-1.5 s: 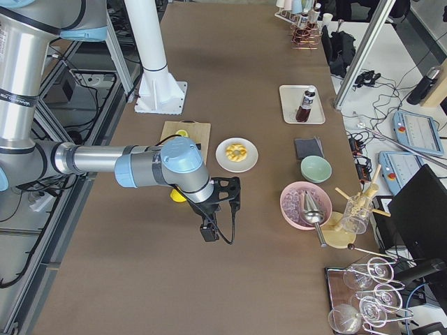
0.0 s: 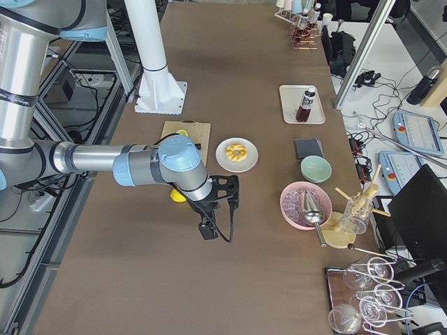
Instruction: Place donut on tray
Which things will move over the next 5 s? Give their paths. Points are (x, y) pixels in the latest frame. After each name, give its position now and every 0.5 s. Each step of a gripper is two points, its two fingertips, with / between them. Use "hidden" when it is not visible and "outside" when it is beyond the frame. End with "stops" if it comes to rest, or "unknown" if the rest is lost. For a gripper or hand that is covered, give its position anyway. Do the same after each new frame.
white round plate: (237, 155) (237, 155) (237, 155) (237, 155) (237, 155) (237, 155) (237, 155) (237, 155) (240, 145) (250, 119) (260, 93)
robot's right gripper: (217, 210)/(215, 236) (216, 210)/(215, 236) (216, 205)/(214, 232) (224, 185)/(221, 210) (238, 170)/(235, 191) (247, 156)/(245, 173) (245, 160)/(243, 175) (242, 165)/(240, 177) (240, 169)/(240, 170) (244, 145)/(244, 146) (254, 109)/(254, 109)

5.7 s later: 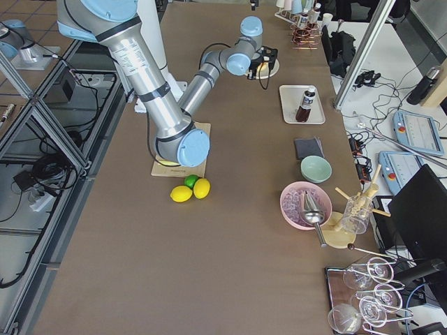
white round plate: (261, 66) (256, 61) (252, 56) (248, 55) (247, 54) (247, 54) (248, 54) (251, 54) (254, 54) (261, 56) (278, 63)
yellow glazed donut: (260, 65) (255, 60) (251, 55) (248, 53) (247, 53) (247, 53) (247, 53) (249, 54) (251, 54) (257, 57) (274, 64)
robot's left gripper: (255, 19)/(252, 22) (243, 41)/(242, 43) (243, 47)/(243, 48) (244, 48)/(244, 49) (243, 48)/(243, 48) (241, 47)/(241, 47) (241, 48)/(241, 48) (240, 48)/(240, 48) (242, 48)/(242, 48) (248, 47)/(249, 47) (268, 54)/(268, 54)
robot's right gripper: (252, 73)/(252, 73) (251, 71)/(251, 72) (248, 68)/(248, 69) (243, 65)/(243, 66) (242, 65)/(242, 66) (242, 66)/(242, 67) (242, 66)/(242, 66) (243, 59)/(241, 67) (247, 55)/(242, 71) (253, 67)/(248, 82) (254, 88)/(250, 104)

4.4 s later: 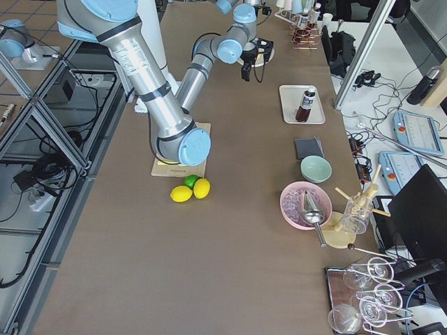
white round plate: (256, 54) (273, 61) (290, 69) (298, 84) (298, 90) (302, 93) (303, 94) stops
yellow glazed donut: (252, 54) (269, 62) (285, 70) (293, 85) (293, 91) (297, 94) (298, 96) stops
robot's left gripper: (246, 47)/(246, 47) (262, 52)/(262, 52) (280, 62)/(280, 62) (287, 74)/(287, 74) (287, 82)/(287, 82) (289, 86)/(290, 86) (290, 88)/(290, 88) (289, 83)/(296, 85) (286, 52)/(295, 53) (277, 15)/(281, 17) outside
robot's right gripper: (252, 62)/(246, 77) (255, 82)/(251, 97) (249, 103)/(246, 119) (243, 123)/(243, 140) (239, 137)/(239, 155) (237, 139)/(237, 157) (236, 139)/(237, 158) (237, 138)/(237, 157) (238, 140)/(239, 159) (243, 156)/(245, 176) (244, 175)/(247, 196)

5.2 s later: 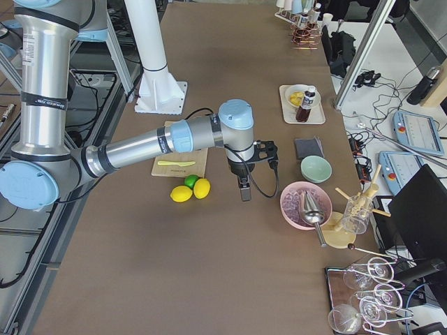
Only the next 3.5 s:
robot's right gripper: (242, 180)/(245, 202) (235, 192)/(238, 215) (229, 198)/(231, 222) (230, 201)/(232, 225) stops

